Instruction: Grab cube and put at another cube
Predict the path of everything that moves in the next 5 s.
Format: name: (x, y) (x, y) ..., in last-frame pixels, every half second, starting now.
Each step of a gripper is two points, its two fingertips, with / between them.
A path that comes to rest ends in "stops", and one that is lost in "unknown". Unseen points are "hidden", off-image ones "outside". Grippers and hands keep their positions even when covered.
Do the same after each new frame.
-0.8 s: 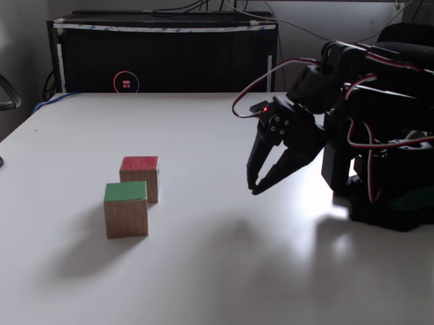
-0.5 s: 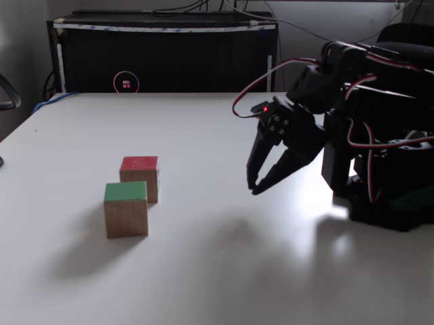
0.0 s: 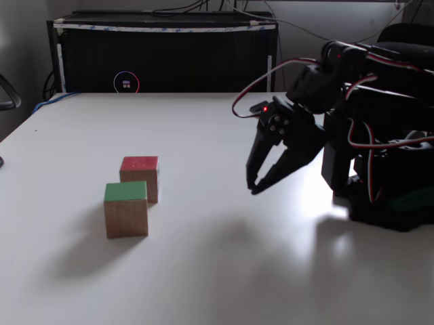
green-topped wooden cube: (126, 209) (126, 209) (126, 209) (126, 209) (126, 209) (125, 193) (126, 144) (133, 117) (136, 136) (136, 143) (135, 142)
gripper: (254, 192)/(254, 192) (213, 148)/(200, 140) (179, 150)/(124, 134) (166, 178)/(108, 171) (154, 204)/(96, 201) (147, 213)/(110, 211) (140, 154)/(105, 142) (148, 127)/(117, 114) (152, 149)/(120, 140) (152, 149)/(121, 141) (150, 153)/(119, 145)

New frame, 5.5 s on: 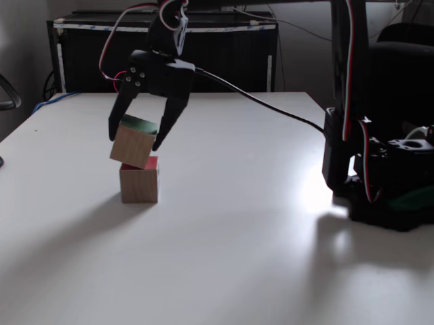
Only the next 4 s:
green-topped wooden cube: (134, 142) (137, 142) (150, 146) (146, 146) stops
gripper: (151, 154)/(119, 147) (155, 154)/(122, 148) (168, 155)/(129, 150) (168, 122)/(110, 106) (202, 85)/(156, 38) (220, 169)/(219, 168) (256, 198)/(256, 198) (255, 195)/(255, 195) (255, 195)/(255, 195)

